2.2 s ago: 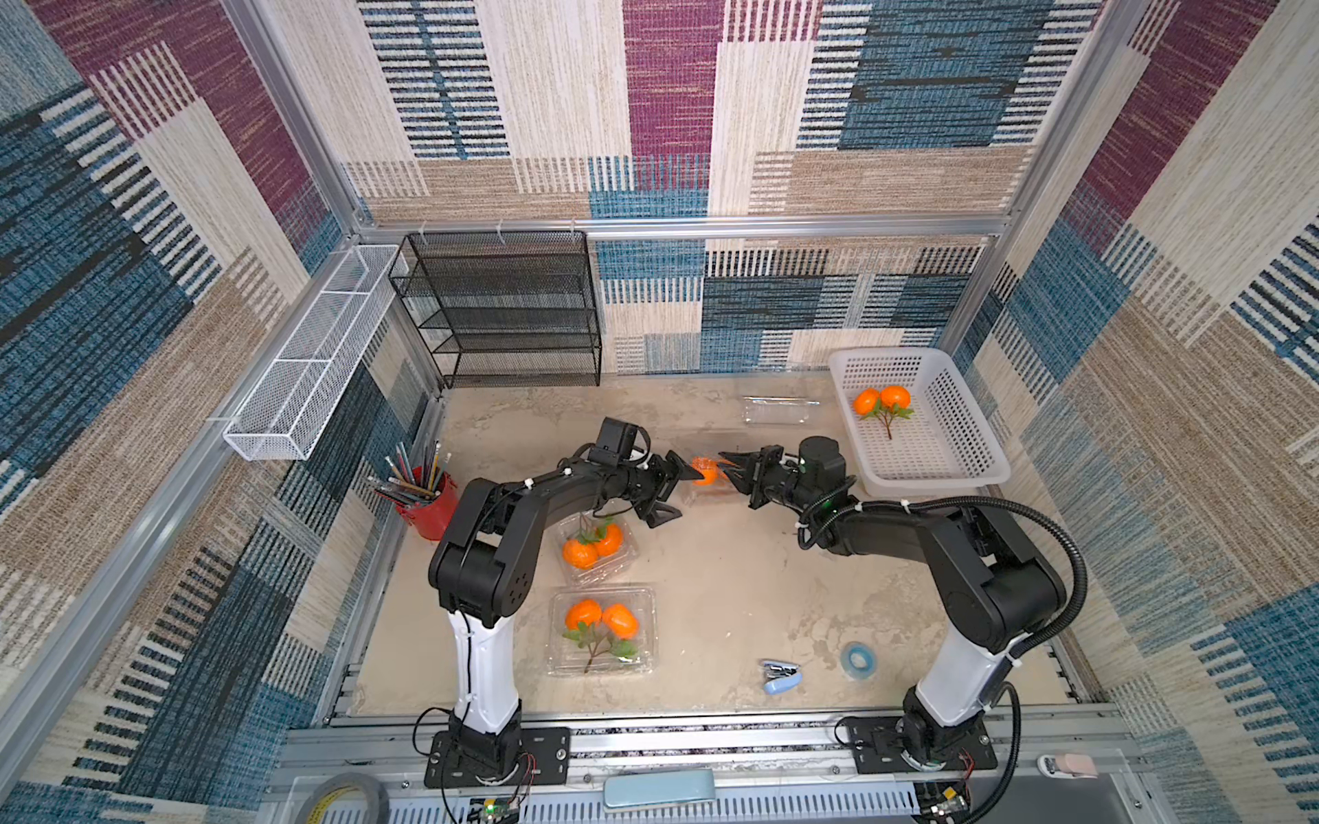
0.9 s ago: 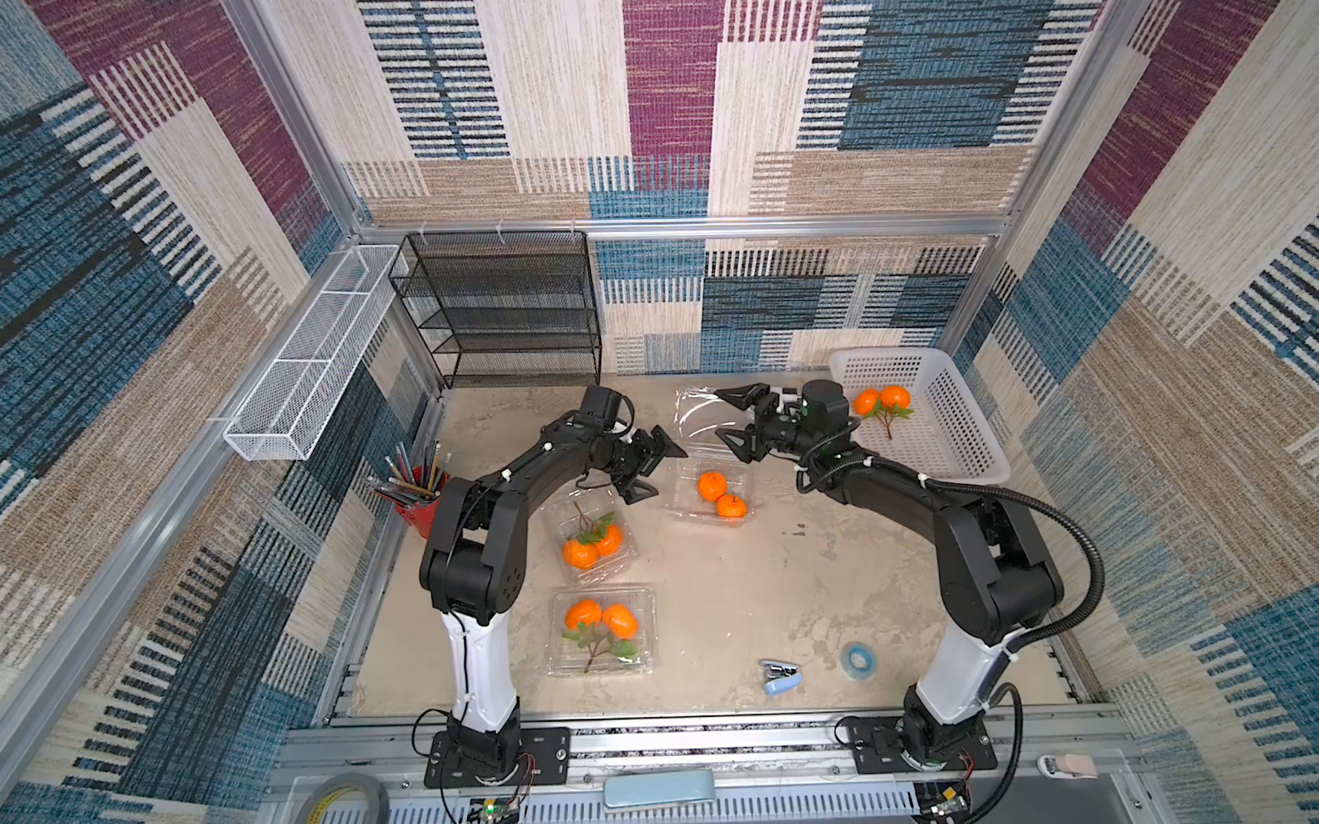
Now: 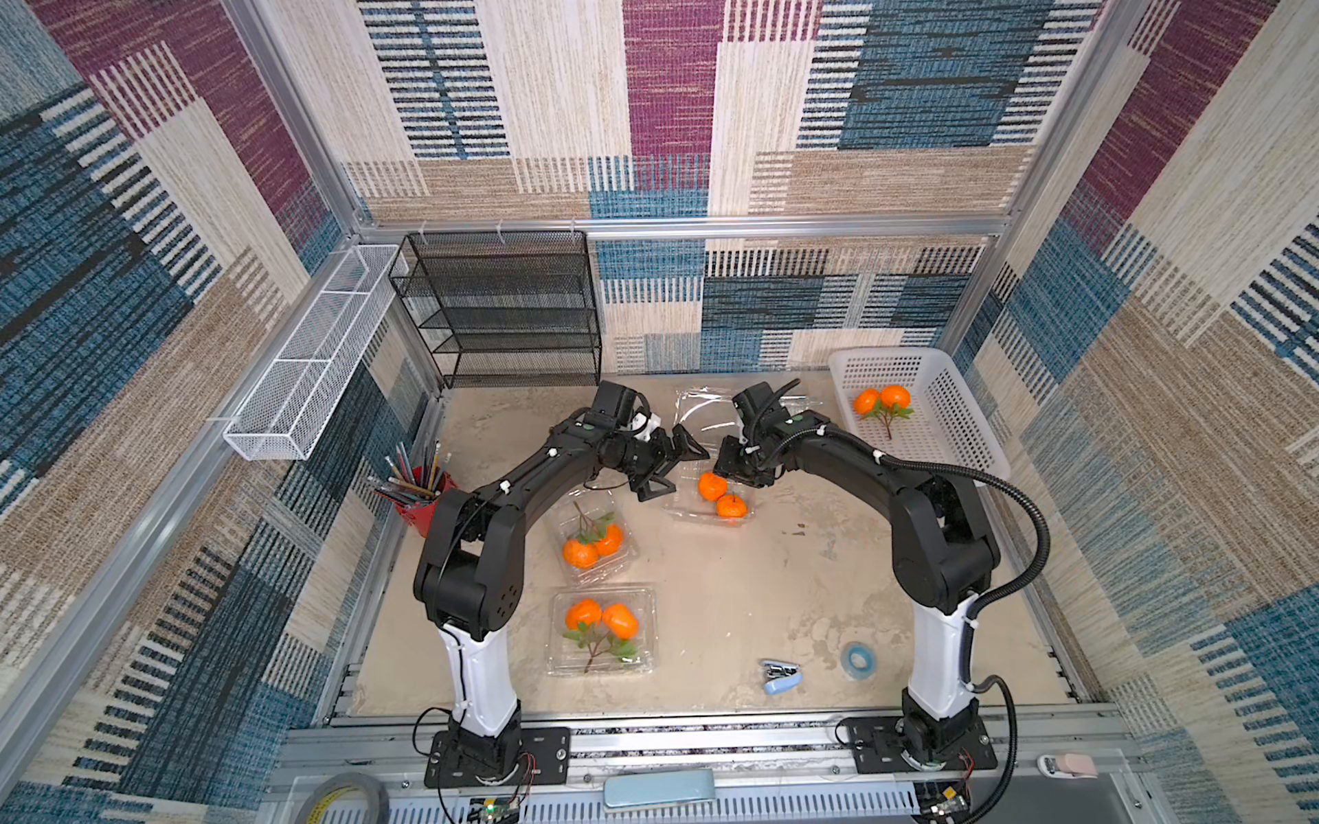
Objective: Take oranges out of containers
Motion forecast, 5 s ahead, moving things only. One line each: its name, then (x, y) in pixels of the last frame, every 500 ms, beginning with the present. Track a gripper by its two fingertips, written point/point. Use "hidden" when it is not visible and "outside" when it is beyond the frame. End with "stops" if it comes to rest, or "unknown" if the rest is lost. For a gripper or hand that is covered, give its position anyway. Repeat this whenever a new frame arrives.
loose orange: (732, 507) (732, 507) (729, 499) (754, 464) (836, 425) (881, 438) (882, 451) (876, 455) hidden (876, 455) (876, 455)
robot's left gripper: (677, 488)/(709, 457) (678, 493)/(708, 460) (677, 494)/(707, 461) (692, 478)/(722, 444) (742, 457)/(773, 421) (775, 470)/(809, 435) (772, 471)/(808, 436) (722, 450)/(759, 417) (646, 475)/(680, 441) (637, 492)/(668, 457) (638, 495)/(668, 459)
robot's right gripper: (716, 470)/(735, 476) (724, 489)/(737, 492) (732, 488)/(733, 488) (740, 451)/(741, 451) (857, 408)/(858, 408) (903, 429)/(904, 430) (896, 433)/(905, 442) (854, 354)/(889, 387) (693, 434)/(732, 447) (676, 481)/(714, 486) (685, 489)/(723, 492)

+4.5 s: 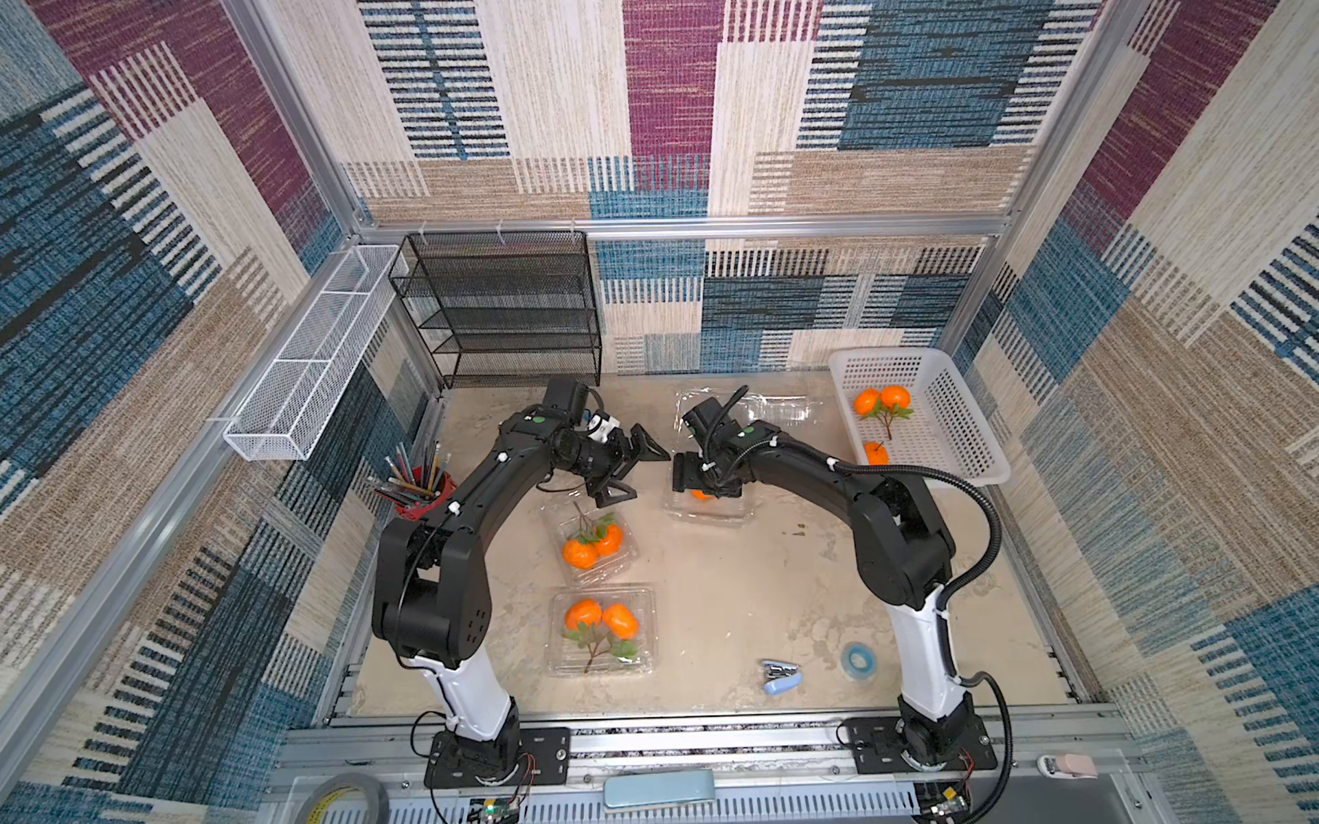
loose orange: (703, 488) (704, 484) (705, 480) hidden (841, 412) (886, 423) (899, 436) (902, 446) (906, 455) (910, 464) (911, 466)
robot's left gripper: (637, 493)/(668, 457) (638, 495)/(668, 459) (639, 502)/(668, 466) (640, 492)/(670, 456) (682, 464)/(713, 430) (738, 459)/(773, 429) (741, 459)/(776, 428) (707, 452)/(743, 418) (658, 481)/(694, 446) (650, 500)/(685, 465) (651, 499)/(685, 463)
robot's right gripper: (676, 481)/(714, 486) (685, 489)/(723, 492) (682, 486)/(712, 489) (685, 455)/(713, 459) (780, 398)/(807, 411) (870, 413)/(893, 432) (896, 427)/(919, 451) (877, 374)/(911, 408) (774, 474)/(808, 496) (736, 486)/(767, 501) (730, 494)/(749, 501)

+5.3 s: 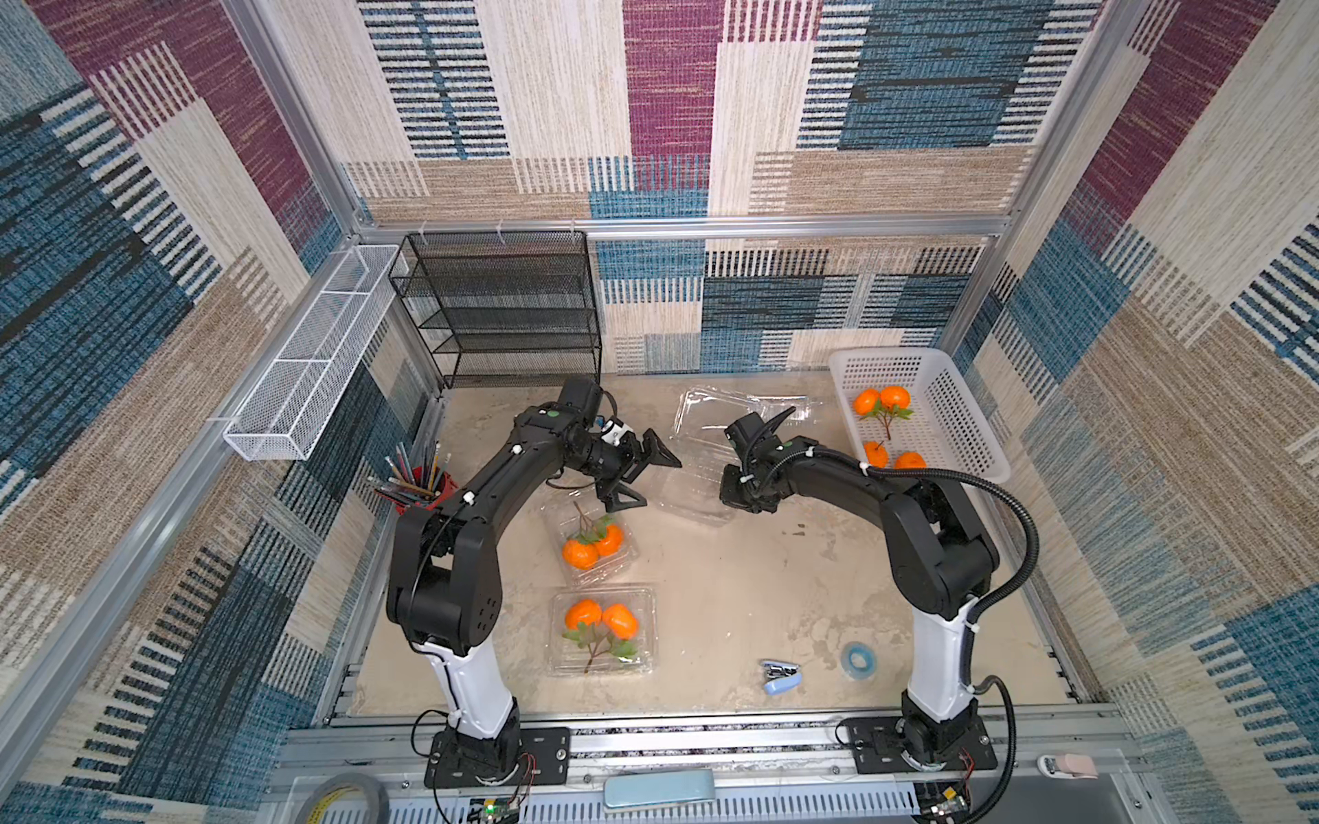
clear plastic clamshell container: (707, 459) (682, 437) (679, 423) (676, 412) stops
clear plastic clamshell container: (591, 538) (591, 538) (591, 538) (591, 538) (591, 538) (591, 538) (591, 538) (597, 535) (612, 529) (684, 527) (732, 534)
pair of oranges on a leafy stem: (594, 544) (594, 544) (594, 544) (594, 544) (594, 544) (594, 544) (594, 544) (599, 542) (614, 537) (682, 531) (723, 536)
robot's left gripper: (648, 501)/(680, 465) (637, 493)/(668, 456) (632, 491)/(663, 454) (619, 486)/(647, 447) (618, 484)/(646, 445) (609, 486)/(641, 449) (550, 513)/(591, 477) (541, 539)/(585, 505) (563, 537)/(604, 504) (655, 504)/(696, 478) (657, 483)/(697, 452)
robot's right gripper: (729, 499)/(738, 501) (710, 460)/(713, 461) (711, 421)/(713, 421) (713, 419)/(719, 419) (711, 395)/(723, 397) (702, 351)/(741, 363) (684, 423)/(728, 431) (680, 475)/(723, 482) (678, 485)/(720, 495) (722, 486)/(760, 506) (752, 490)/(790, 513)

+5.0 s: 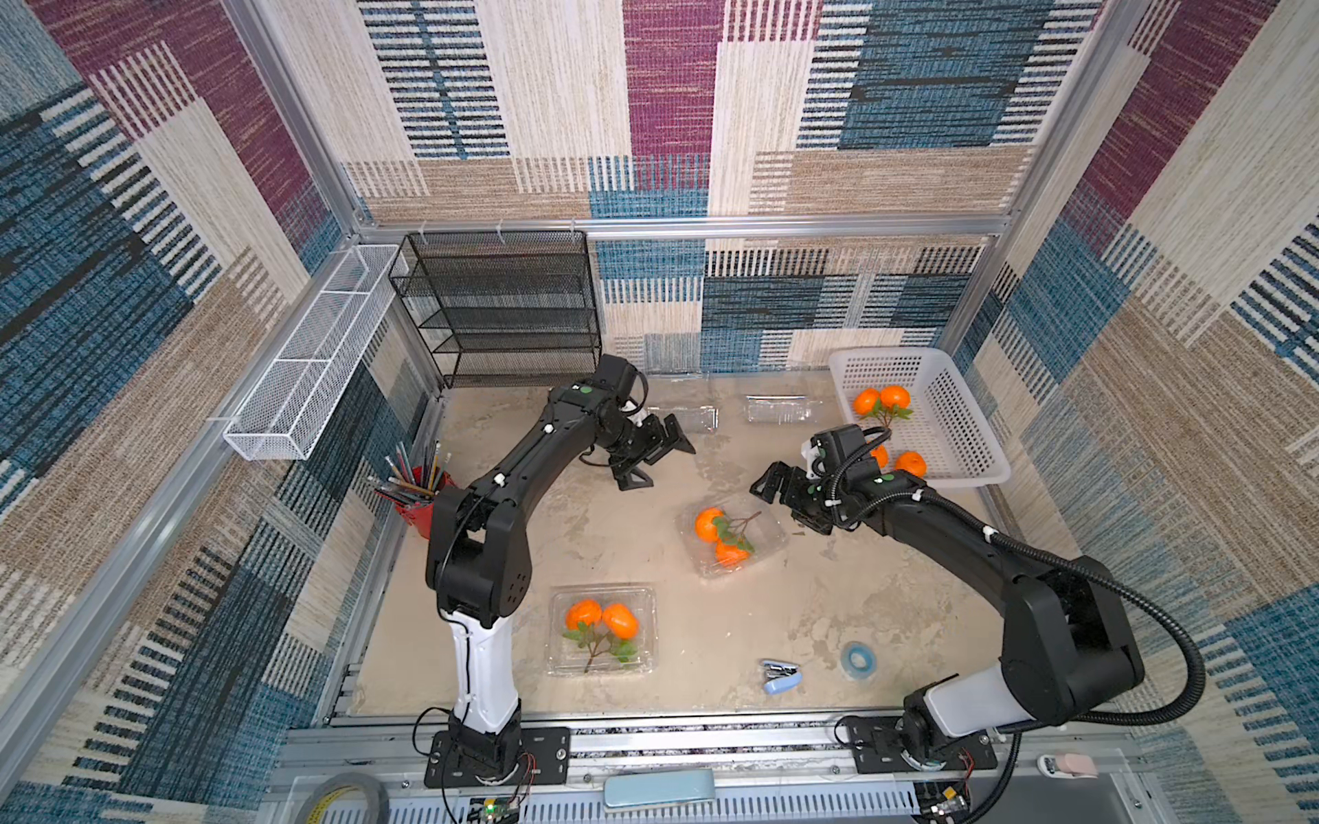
clear plastic clamshell container: (732, 534) (734, 534) (743, 535) (721, 496) stops
pair of oranges on a leafy stem: (723, 536) (723, 536) (733, 536) (711, 496) stops
robot's left gripper: (657, 483)/(697, 452) (673, 524)/(713, 492) (697, 522)/(736, 488) (679, 487)/(713, 451) (657, 487)/(693, 453) (664, 503)/(702, 472) (677, 506)/(713, 475) (682, 511)/(716, 479) (686, 509)/(717, 474) stops
robot's right gripper: (752, 490)/(790, 513) (753, 493)/(794, 510) (747, 512)/(784, 536) (726, 468)/(757, 498) (741, 476)/(771, 502) (763, 477)/(793, 501) (753, 472)/(777, 495) (752, 476)/(772, 498) (749, 472)/(764, 495) (748, 476)/(756, 500) (747, 484)/(751, 504)

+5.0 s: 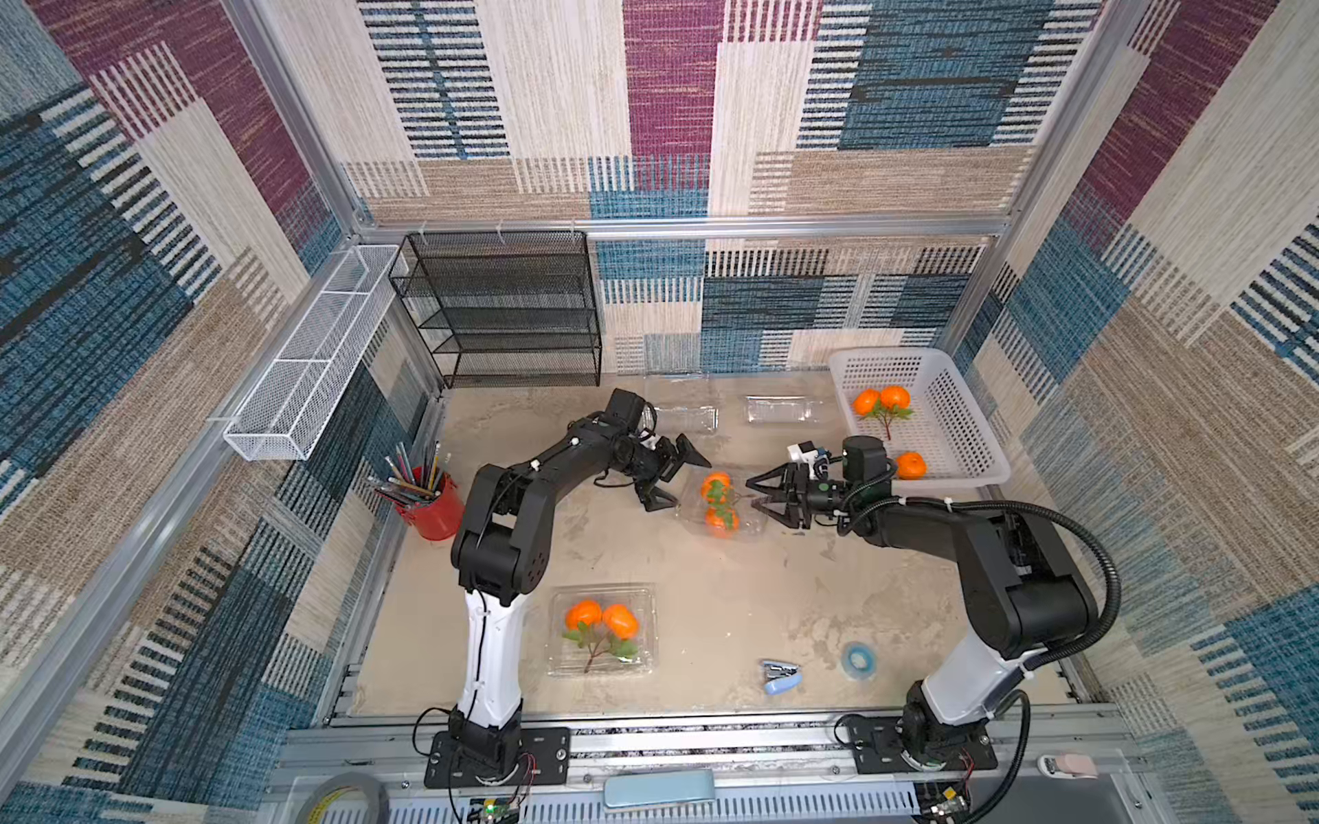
robot's left gripper: (683, 503)/(712, 466) (684, 500)/(712, 463) (669, 496)/(695, 457) (666, 507)/(690, 464) (683, 516)/(703, 471) (687, 515)/(701, 467) (684, 506)/(701, 460) (692, 483)/(716, 442) (682, 473)/(716, 439) (672, 488)/(708, 458) (653, 476)/(694, 455)
robot's right gripper: (747, 484)/(751, 504) (746, 485)/(748, 498) (750, 487)/(751, 497) (754, 477)/(754, 486) (751, 485)/(751, 494) (752, 482)/(752, 491) (747, 474)/(756, 494) (757, 480)/(776, 496) (761, 479)/(798, 499) (738, 483)/(764, 498) (723, 452)/(750, 468)

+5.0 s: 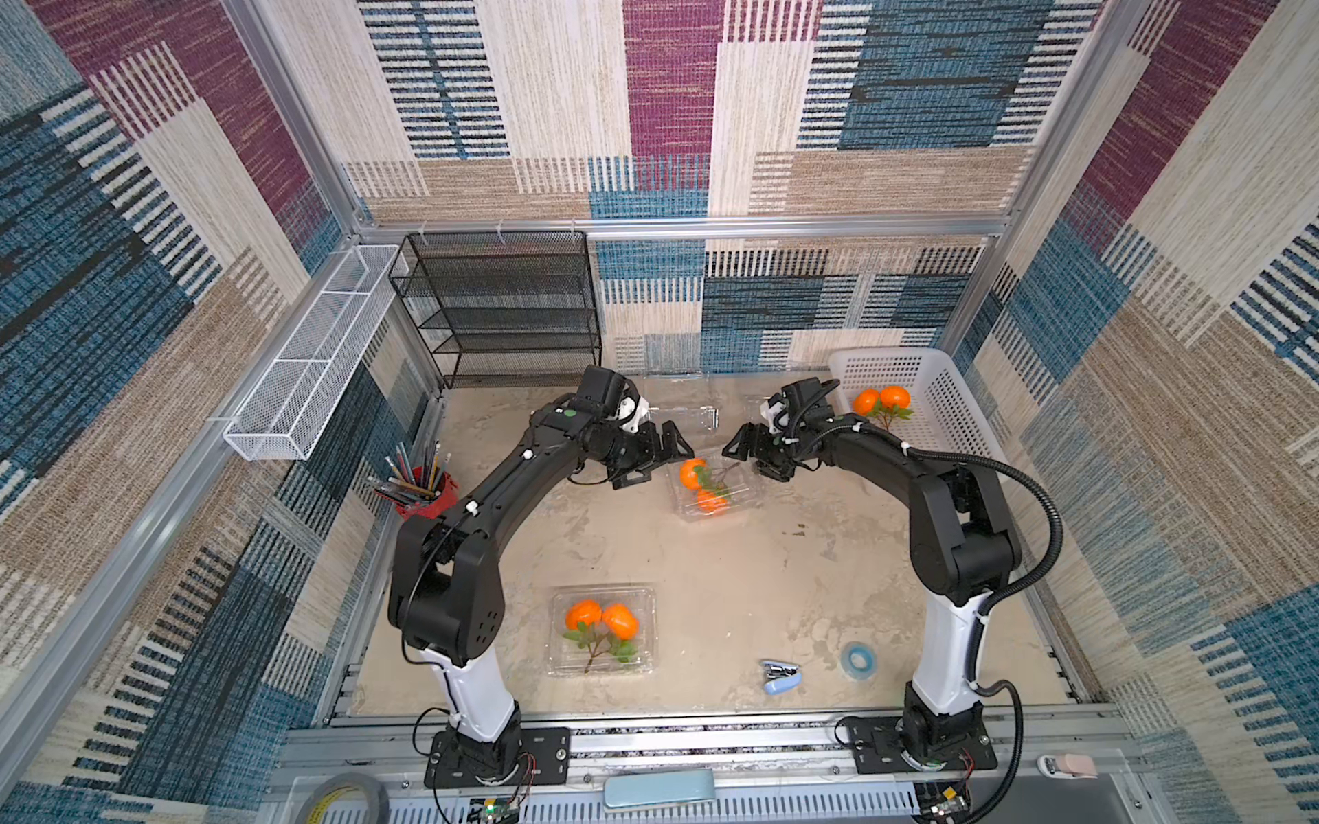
robot's left gripper: (653, 476)/(693, 455) (601, 466)/(645, 446) (621, 481)/(659, 458) (662, 492)/(699, 472) (675, 508)/(710, 485) (680, 511)/(716, 488) (658, 481)/(700, 466) (662, 464)/(705, 455) (677, 480)/(721, 475) (688, 501)/(733, 496) (675, 482)/(721, 476)
robot's right gripper: (723, 452)/(750, 468) (726, 453)/(762, 470) (726, 493)/(764, 510) (724, 512)/(759, 532) (717, 476)/(749, 495) (729, 458)/(764, 478) (748, 480)/(782, 504) (739, 496)/(768, 522) (740, 489)/(765, 513) (748, 489)/(774, 512) (750, 492)/(775, 518)

